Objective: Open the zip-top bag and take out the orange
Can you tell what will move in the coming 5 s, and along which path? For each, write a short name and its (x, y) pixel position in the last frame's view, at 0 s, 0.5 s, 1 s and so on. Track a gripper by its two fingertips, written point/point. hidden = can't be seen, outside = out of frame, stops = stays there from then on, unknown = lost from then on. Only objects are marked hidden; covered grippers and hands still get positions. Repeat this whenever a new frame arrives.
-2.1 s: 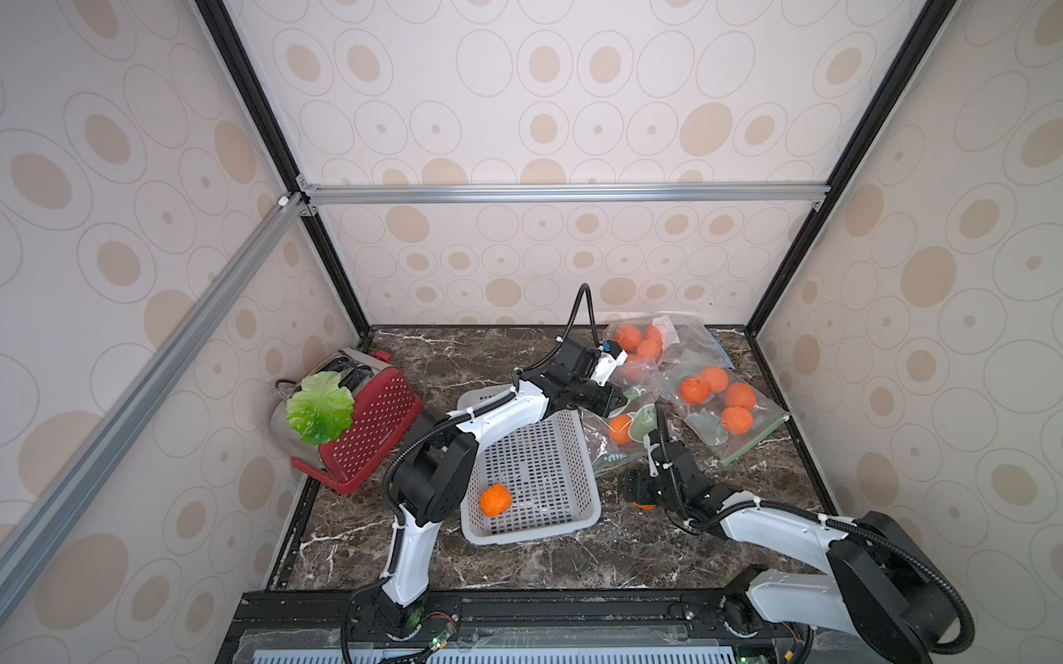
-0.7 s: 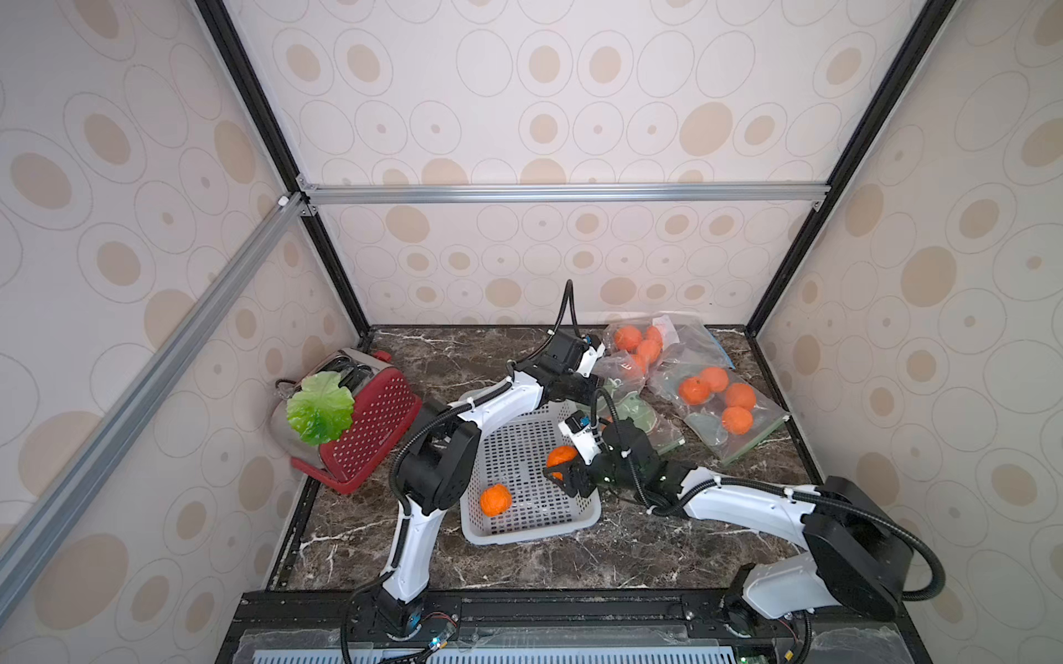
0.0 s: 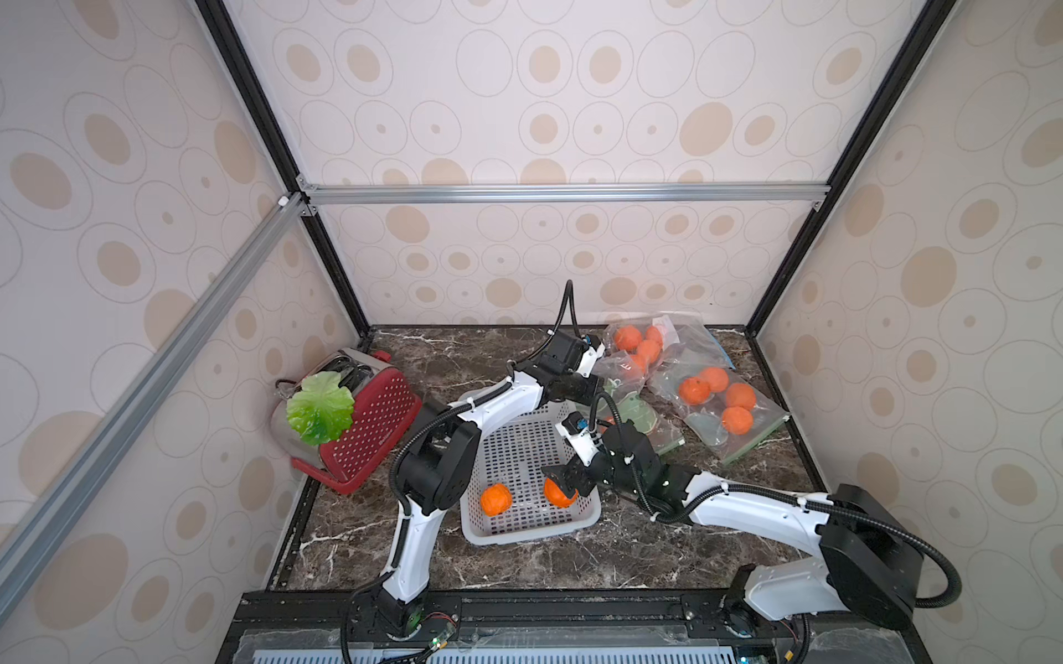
orange: hidden (613, 428) (610, 425) (610, 425) (610, 425) (608, 422) (605, 420) (599, 411) stops
green-printed zip-top bag: (635, 427) (627, 428) (621, 425) (619, 423) (618, 423) (618, 421) stops
robot's right gripper: (540, 467)/(563, 440) (629, 458)/(648, 453) (650, 471)/(664, 472) (630, 447)/(641, 447) (623, 456)/(629, 455) (617, 444)/(624, 443) (607, 434)/(625, 431) (594, 418)/(618, 413) (587, 417)/(613, 411) (592, 425)/(615, 412) (612, 427)/(620, 423)

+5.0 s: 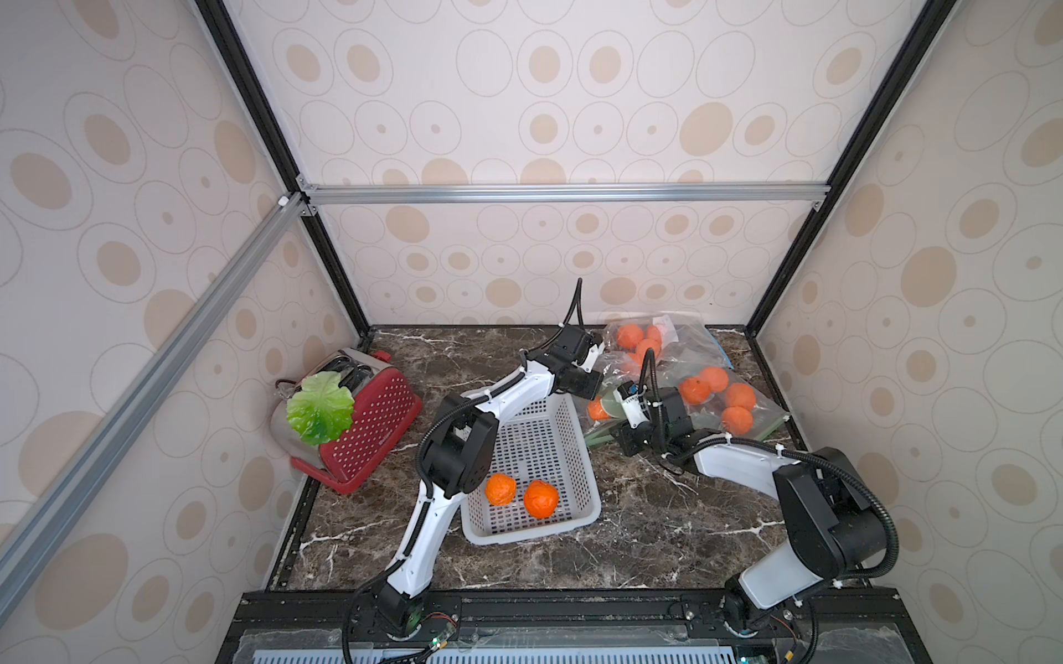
orange: (500, 490) (501, 489) (503, 487) (513, 483) (535, 483) stops
large orange: (541, 500) (541, 499) (546, 496) (565, 489) (565, 492) stops
orange: (598, 410) (599, 410) (599, 408) (598, 402) hidden (600, 402) hidden hidden (618, 420) (620, 423) hidden
robot's left gripper: (596, 388)/(597, 388) (596, 388)/(597, 388) (598, 388)/(599, 388) (598, 392)/(599, 393) (596, 393)/(596, 393) (601, 389)/(602, 389) (595, 387)/(595, 387) (603, 407)/(603, 408) stops
robot's right gripper: (612, 427)/(620, 423) (613, 432)/(619, 430) (610, 423)/(617, 421) (603, 408)/(616, 405) (596, 403)/(617, 399) (600, 411)/(621, 406) (602, 413)/(624, 409) (608, 417)/(630, 413) (621, 428)/(641, 424) (625, 427)/(639, 424) (613, 417)/(637, 413)

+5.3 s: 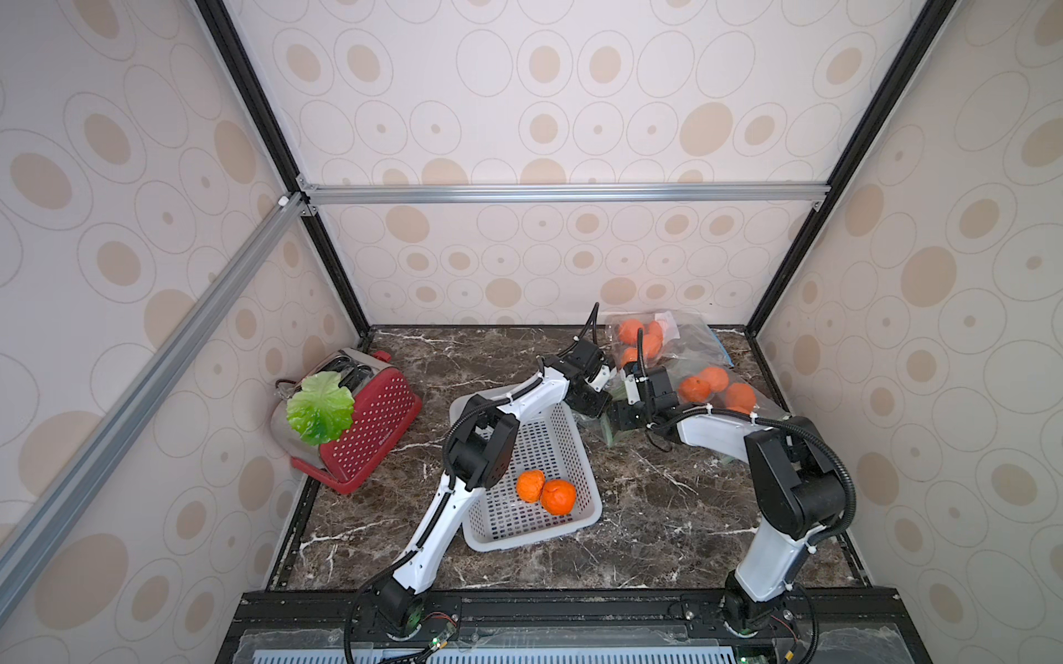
orange: hidden hidden (636, 438) (631, 430) (575, 454) (511, 500) (497, 482) hidden hidden hidden hidden
green-printed zip-top bag: (616, 410) (616, 410) (618, 427) (615, 434) (615, 432) (615, 432) (612, 430) (609, 427) (608, 422) stops
robot's right gripper: (610, 408)/(634, 404) (608, 406)/(628, 402) (627, 430)/(648, 425) (624, 429)/(641, 421) (575, 458)/(587, 446) (557, 466)/(578, 440) (618, 469)/(628, 464) (608, 462)/(621, 456) (608, 435)/(630, 428) (606, 430)/(635, 422) (609, 422)/(631, 416)

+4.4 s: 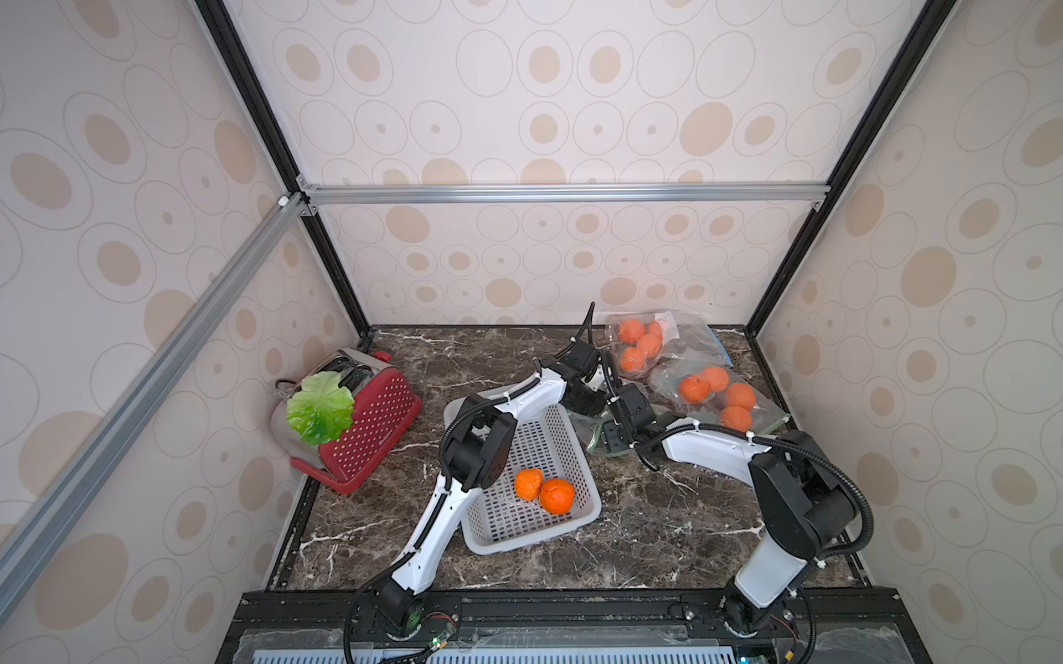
white perforated basket: (522, 468) (522, 468) (522, 468) (522, 468) (521, 468) (518, 468) (518, 468) (518, 468) (493, 468) stops
orange: (528, 485) (528, 485) (528, 485) (527, 485) (523, 487) (518, 488) (518, 488) (518, 488) (494, 491) stops
large orange: (556, 495) (556, 495) (556, 495) (556, 495) (556, 495) (555, 496) (555, 496) (555, 496) (527, 505) stops
orange: hidden hidden (631, 435) (576, 447) (530, 450) (495, 430) (494, 430) hidden hidden hidden hidden
green-printed zip-top bag: (608, 418) (608, 418) (608, 420) (601, 413) (596, 408) (591, 403) (595, 409) stops
robot's left gripper: (599, 410)/(600, 410) (598, 410)/(599, 410) (592, 402)/(593, 402) (591, 391)/(592, 391) (580, 390)/(598, 395) (569, 350)/(605, 362) (526, 331)/(570, 343) (488, 404)/(530, 413) (482, 408)/(522, 415) (489, 415)/(527, 421) (498, 422)/(533, 429)
robot's right gripper: (606, 430)/(635, 422) (609, 428)/(630, 422) (620, 440)/(641, 430) (551, 459)/(565, 444) (537, 442)/(562, 421) (571, 435)/(598, 409) (613, 408)/(646, 397) (617, 452)/(639, 445) (559, 455)/(580, 445) (701, 413)/(733, 426) (743, 444)/(767, 470)

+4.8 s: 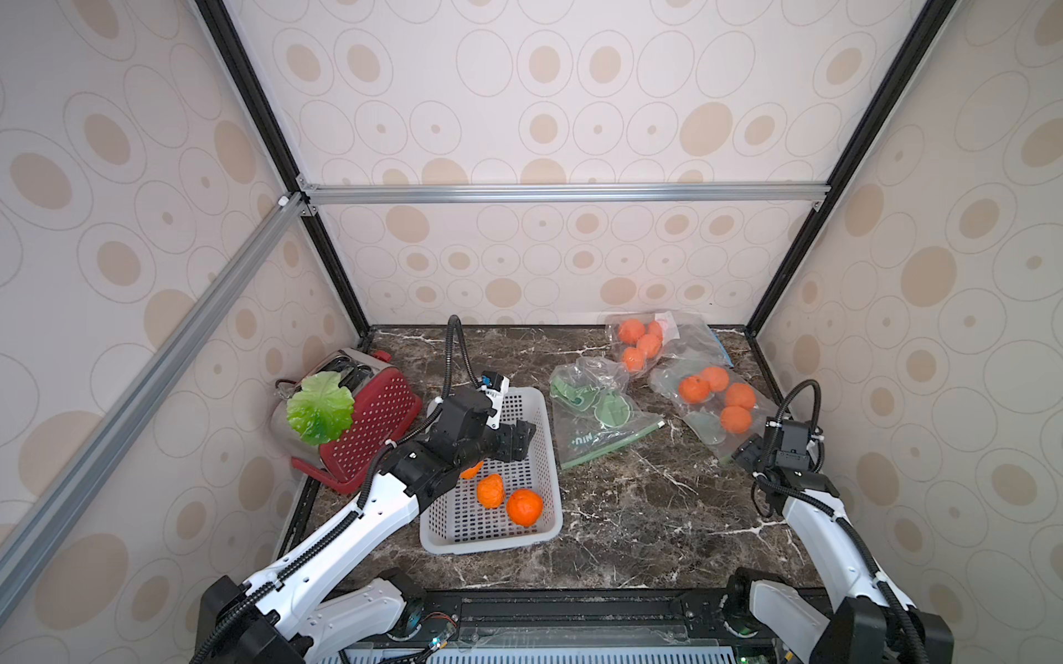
green-zip clear bag of oranges: (719, 402) (715, 400) (710, 398) (699, 397) (677, 399) (668, 400) (666, 399) (666, 396) (659, 398) stops
robot's left gripper: (497, 420)/(532, 427) (496, 421)/(531, 428) (497, 421)/(531, 428) (517, 421)/(546, 428) (570, 426)/(593, 441) (628, 425)/(647, 450) (647, 419)/(659, 435) (650, 422)/(650, 423) (638, 384)/(639, 384) (622, 384)/(622, 385) (622, 386)/(622, 387)
robot's right gripper: (759, 444)/(787, 469) (728, 437)/(741, 456) (725, 432)/(726, 434) (706, 419)/(706, 419) (667, 411)/(667, 411) (665, 410)/(665, 410) (664, 411)/(664, 411) (663, 407)/(667, 411) (677, 402)/(702, 398) (683, 467)/(699, 441) (687, 477)/(697, 462)

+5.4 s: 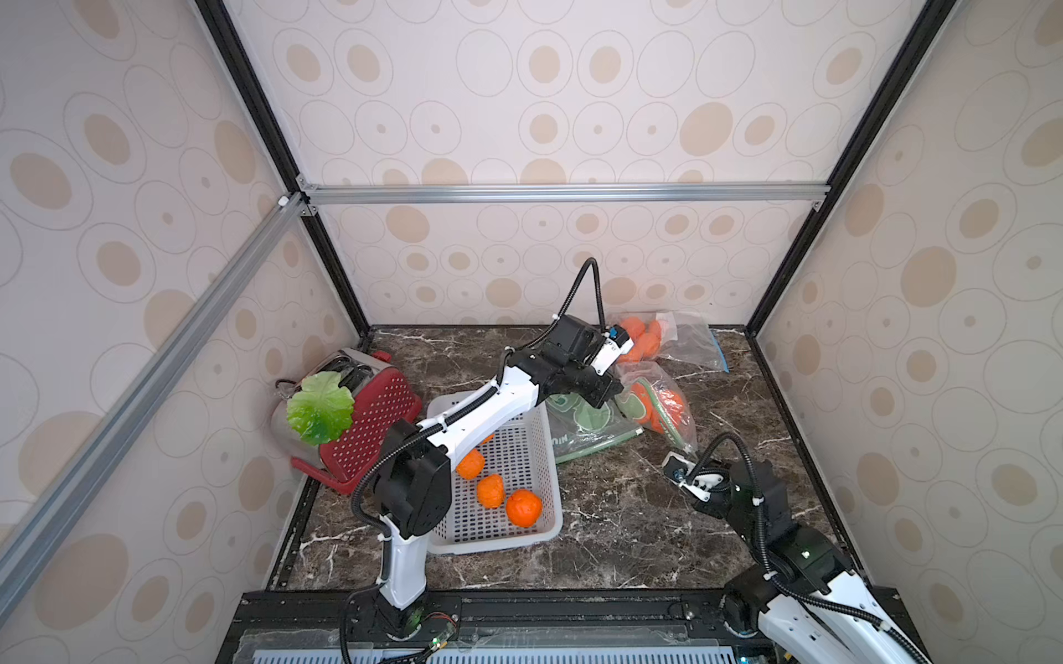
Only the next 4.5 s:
green-printed zip-top bag: (591, 413) (591, 413) (592, 415) (594, 424) (597, 433) stops
green-zip clear bag of oranges: (658, 405) (656, 404) (654, 406) (652, 417) (649, 428) (649, 440) (651, 449) stops
robot's left gripper: (620, 388)/(620, 388) (616, 386)/(617, 386) (610, 385)/(611, 385) (588, 371)/(605, 384) (589, 372)/(603, 409) (647, 438)/(638, 482) (672, 466)/(664, 495) (671, 481)/(668, 490) stops
robot's right gripper: (694, 464)/(702, 452) (693, 458)/(700, 448) (694, 445)/(694, 445) (673, 457)/(673, 457) (677, 468)/(677, 468) (670, 486)/(670, 486) stops

